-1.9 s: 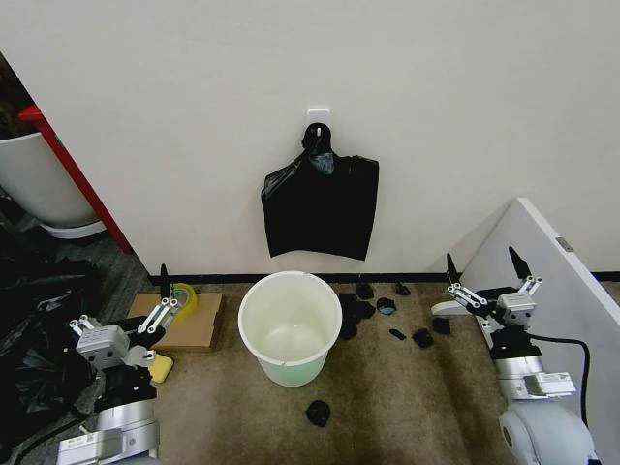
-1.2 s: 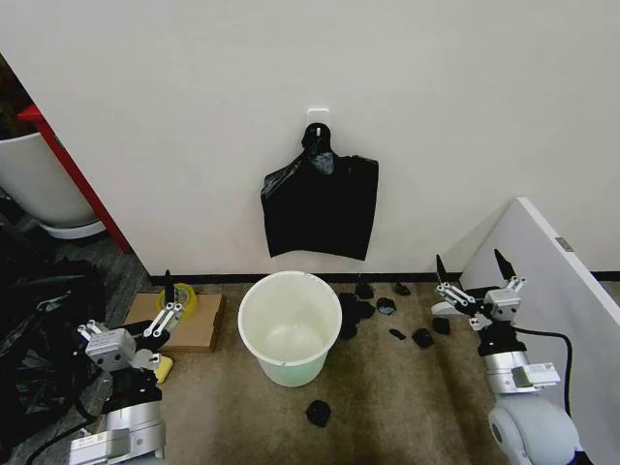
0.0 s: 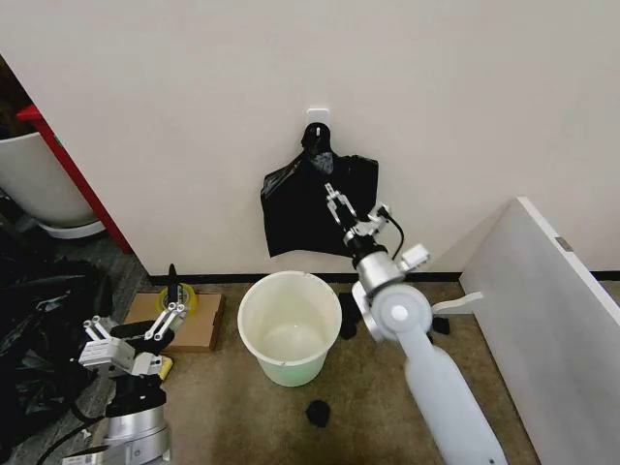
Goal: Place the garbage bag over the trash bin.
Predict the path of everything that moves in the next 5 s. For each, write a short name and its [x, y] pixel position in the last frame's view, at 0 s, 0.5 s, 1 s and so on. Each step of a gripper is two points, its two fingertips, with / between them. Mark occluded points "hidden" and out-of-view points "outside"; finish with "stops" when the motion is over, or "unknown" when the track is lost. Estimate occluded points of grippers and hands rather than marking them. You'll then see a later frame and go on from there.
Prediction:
black garbage bag: [319, 201] [319, 199] [319, 199] [319, 199] [320, 201] [320, 203] [322, 211] [326, 224] [325, 228] [320, 219] [317, 213]
robot's left gripper: [102, 283]/[162, 270] [93, 290]/[153, 274] [90, 293]/[150, 276] [92, 294]/[152, 277] [94, 294]/[153, 277] [87, 292]/[148, 274] [84, 288]/[146, 270] [80, 284]/[142, 266] [80, 285]/[142, 267] [79, 285]/[141, 267] [84, 288]/[145, 270]
robot's right gripper: [342, 201]/[329, 181] [334, 175]/[322, 153] [330, 166]/[322, 152] [329, 158]/[329, 156] [333, 185]/[333, 185] [328, 233]/[328, 233] [328, 277]/[328, 277] [328, 318]/[328, 318] [328, 333]/[328, 334] [341, 309]/[337, 320] [364, 253]/[337, 273]

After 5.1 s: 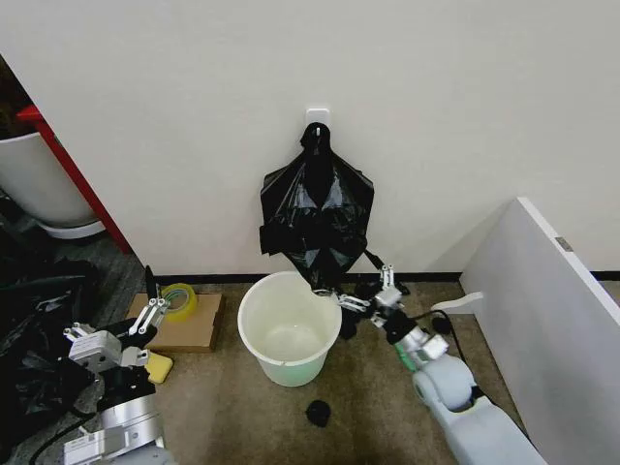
robot's left gripper: [84, 288]/[145, 270] [82, 289]/[142, 270] [83, 288]/[143, 270] [82, 286]/[143, 268] [83, 287]/[143, 269] [84, 288]/[144, 270] [86, 288]/[146, 270] [93, 281]/[151, 265] [141, 233]/[191, 235] [204, 230]/[240, 259] [209, 213]/[236, 247]
robot's right gripper: [360, 251]/[330, 273] [350, 247]/[331, 260] [356, 254]/[354, 255] [351, 254]/[347, 256] [359, 254]/[338, 266] [362, 249]/[336, 263] [364, 249]/[353, 255] [356, 250]/[356, 250] [345, 241]/[345, 241] [319, 235]/[319, 235] [306, 237]/[306, 237]

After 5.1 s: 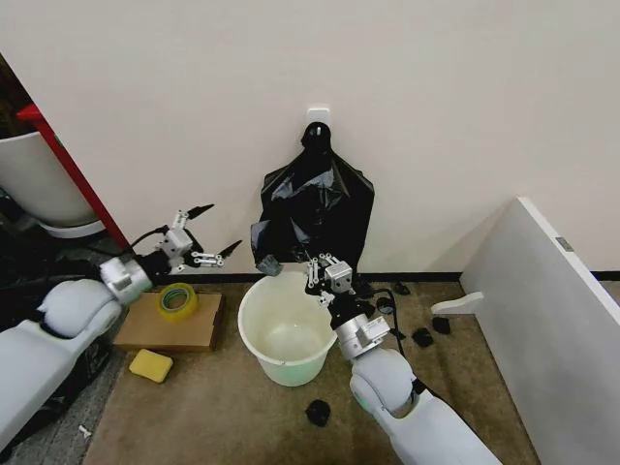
black garbage bag: [312, 211] [313, 211] [313, 212] [315, 217] [317, 226] [317, 232] [304, 232] [295, 256] [296, 283] [296, 278] [294, 290]
robot's left gripper: [210, 208]/[237, 242] [253, 214]/[269, 248] [259, 223]/[268, 240] [253, 223]/[253, 223] [249, 229]/[249, 229] [246, 244]/[246, 244] [227, 208]/[227, 208] [231, 219]/[231, 219] [248, 243]/[248, 243] [252, 254]/[252, 254] [252, 285]/[252, 285]
robot's right gripper: [306, 237]/[305, 237] [305, 236]/[304, 237] [308, 235]/[308, 235] [318, 236]/[317, 236] [348, 284]/[348, 284] [366, 289]/[366, 289] [374, 246]/[374, 246] [346, 265]/[346, 265] [335, 277]/[335, 277] [341, 273]/[341, 273] [338, 307]/[338, 307]

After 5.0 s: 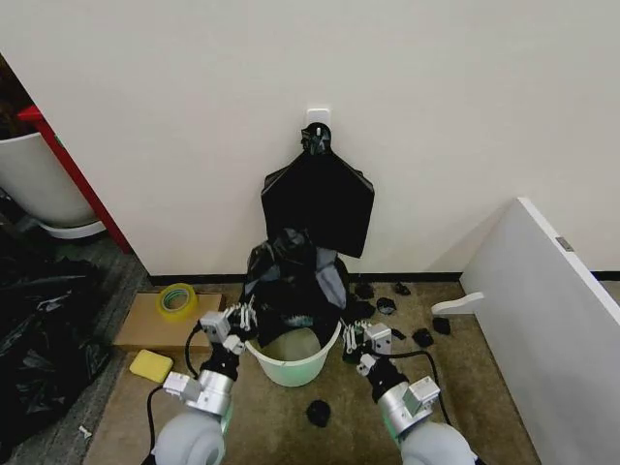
black garbage bag: [294, 290] [290, 313] [281, 327] [290, 318] [288, 318] [286, 319] [286, 319] [287, 319] [288, 320] [282, 332] [281, 330]
robot's left gripper: [252, 285]/[252, 285] [232, 319]/[232, 319] [213, 336]/[213, 336] [233, 339]/[234, 339] [233, 339]/[233, 339] [232, 336]/[232, 336] [230, 337]/[230, 337] [230, 336]/[230, 336] [222, 327]/[223, 327] [204, 346]/[205, 346] [212, 339]/[212, 339]
robot's right gripper: [338, 307]/[338, 307] [339, 355]/[339, 355] [344, 374]/[344, 374] [352, 375]/[351, 375] [360, 340]/[344, 344] [361, 317]/[323, 334] [351, 317]/[317, 330] [348, 339]/[336, 344] [338, 358]/[338, 358] [340, 367]/[340, 367] [346, 350]/[346, 350]

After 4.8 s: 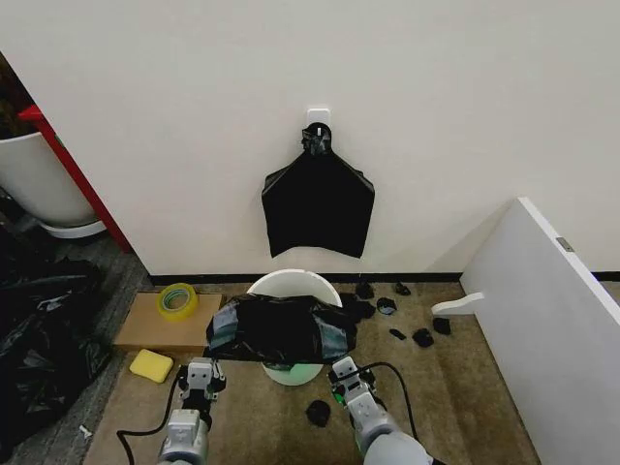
black garbage bag: [281, 330] [282, 330] [280, 335] [280, 338] [287, 339] [290, 337] [287, 344] [287, 339] stops
robot's left gripper: [209, 342]/[209, 342] [215, 341]/[215, 341] [196, 341]/[207, 341] [171, 351]/[212, 352] [191, 358]/[233, 365] [209, 327]/[239, 348] [215, 340]/[232, 374] [213, 336]/[230, 370] [218, 333]/[237, 368] [223, 334]/[241, 369] [224, 337]/[242, 374]
robot's right gripper: [342, 357]/[342, 357] [344, 351]/[344, 351] [355, 366]/[344, 371] [381, 368]/[346, 383] [381, 355]/[338, 371] [374, 352]/[333, 366] [367, 356]/[327, 371] [331, 351]/[289, 369] [268, 343]/[229, 365] [270, 324]/[233, 346] [262, 307]/[224, 324]

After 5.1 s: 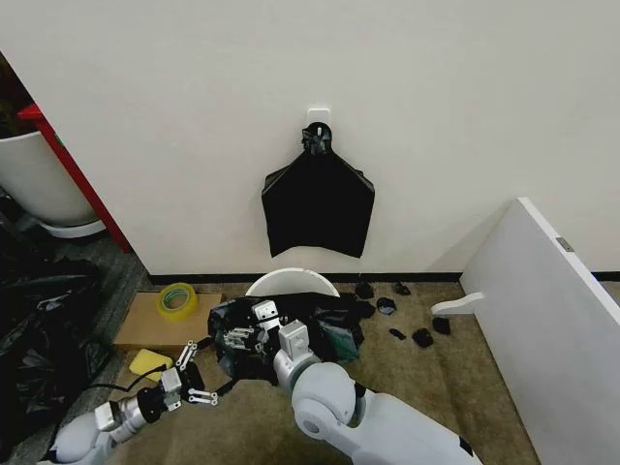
black garbage bag: [286, 335] [287, 337] [288, 337] [288, 337] [288, 337] [288, 329] [267, 336] [279, 334] [300, 325] [303, 331] [303, 331]
pale green trash bin: [292, 325] [292, 325] [292, 325] [292, 325] [292, 325] [294, 321] [289, 325] [307, 332] [327, 333] [329, 338] [329, 338]
robot's left gripper: [222, 338]/[240, 376] [203, 344]/[215, 387] [164, 329]/[177, 377] [87, 282]/[122, 303] [75, 279]/[112, 291] [76, 281]/[113, 293] [73, 280]/[111, 292] [102, 281]/[141, 284] [164, 289]/[203, 284] [159, 289]/[200, 283] [153, 294]/[195, 286]
robot's right gripper: [262, 303]/[225, 320] [266, 315]/[228, 334] [265, 296]/[229, 341] [319, 229]/[287, 244] [314, 246]/[292, 266] [316, 265]/[306, 276] [311, 283]/[310, 283] [347, 307]/[347, 307] [372, 320]/[371, 320] [386, 335]/[374, 329] [353, 288]/[316, 288]

